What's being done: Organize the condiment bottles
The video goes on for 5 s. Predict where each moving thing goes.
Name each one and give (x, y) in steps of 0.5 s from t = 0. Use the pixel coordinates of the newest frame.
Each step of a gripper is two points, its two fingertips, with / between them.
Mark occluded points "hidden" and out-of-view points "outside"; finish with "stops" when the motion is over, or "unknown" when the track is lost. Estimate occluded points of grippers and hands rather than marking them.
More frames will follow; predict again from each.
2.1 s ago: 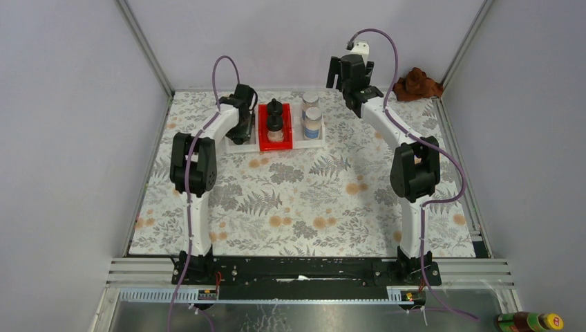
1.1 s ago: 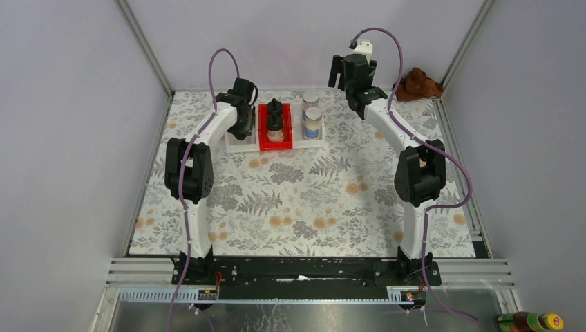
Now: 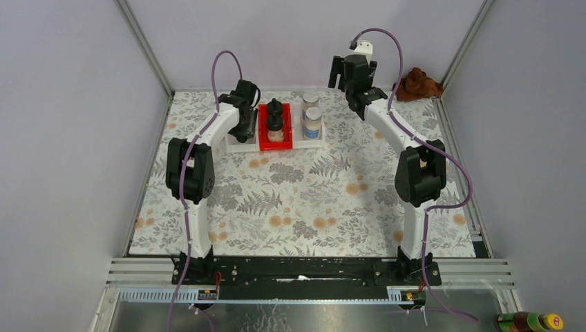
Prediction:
small black-capped spice bottle: (241, 137) (241, 137) (241, 137) (241, 137) (241, 137) hidden hidden hidden hidden hidden (239, 120)
left gripper: (236, 138)/(247, 138) (236, 136)/(249, 136) (236, 134)/(251, 135) (236, 137)/(252, 137) (233, 140)/(248, 140) (233, 141)/(246, 141) (235, 141)/(245, 141) (240, 142)/(250, 140) (245, 143)/(255, 138) (246, 139)/(254, 132) (241, 126)/(247, 116)

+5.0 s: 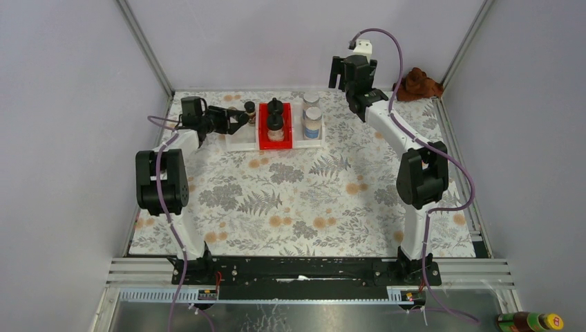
left gripper: (241, 126)/(247, 116) (244, 128)/(251, 117) (248, 130)/(254, 118) (252, 133)/(257, 119) (253, 133)/(257, 118) (252, 132)/(253, 117) (252, 131)/(249, 115) (251, 130)/(245, 113) (242, 118)/(237, 100) (232, 103)/(227, 84) (224, 92)/(221, 73)

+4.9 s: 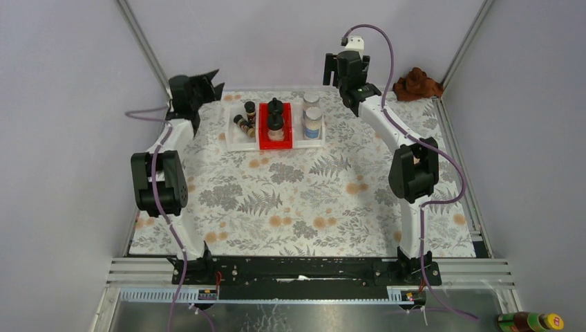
left gripper: (223, 90)/(219, 71) (233, 105)/(239, 92) (234, 117)/(246, 106) (237, 126)/(249, 116) (238, 130)/(251, 120) (237, 129)/(250, 119) (236, 128)/(249, 118) (237, 128)/(249, 119) (239, 130)/(250, 122) (240, 131)/(249, 125) (239, 133)/(248, 129)

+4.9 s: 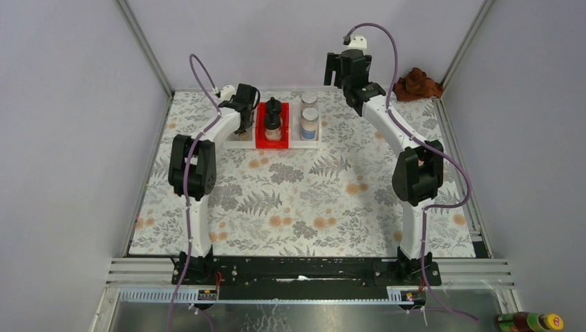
small black-capped spice bottle: (243, 127) hidden hidden (271, 104) (275, 108) (275, 109) (275, 110) (275, 111) (275, 110) (275, 106) (272, 111)
left gripper: (239, 133)/(248, 129) (239, 128)/(247, 123) (252, 117)/(258, 110) (271, 114)/(273, 106) (275, 117)/(276, 109) (275, 118)/(277, 110) (275, 119)/(277, 111) (276, 122)/(277, 113) (276, 123)/(277, 112) (277, 124)/(276, 109) (269, 118)/(262, 93)
right gripper: (326, 84)/(364, 85) (319, 77)/(351, 79) (301, 73)/(323, 77) (280, 82)/(299, 87) (270, 93)/(286, 97) (272, 97)/(282, 100) (271, 101)/(279, 103) stops

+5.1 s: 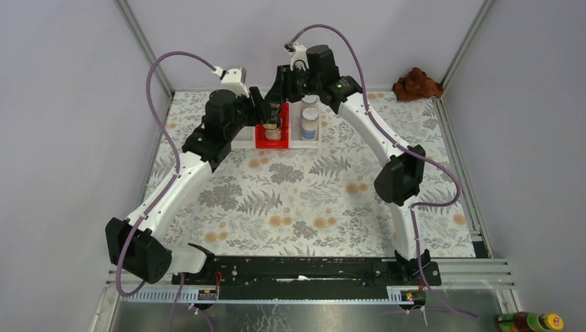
small black-capped spice bottle: (271, 114) (252, 122) (243, 132) hidden hidden hidden hidden hidden (247, 126) stops
left gripper: (266, 116)/(257, 89) (249, 113)/(229, 86) (242, 131)/(220, 104) (241, 139)/(212, 121) (244, 140)/(213, 127) (245, 140)/(215, 129) (246, 141)/(216, 130) (245, 138)/(214, 127) (240, 128)/(209, 117) (236, 121)/(209, 109) (238, 130)/(216, 114)
right gripper: (266, 101)/(275, 104) (249, 110)/(258, 112) (238, 121)/(246, 123) (234, 125)/(243, 129) (236, 126)/(245, 131) (239, 128)/(248, 133) (239, 128)/(249, 135) (235, 122)/(247, 133) (235, 105)/(248, 118) (279, 101)/(306, 104) (335, 137)/(377, 132)

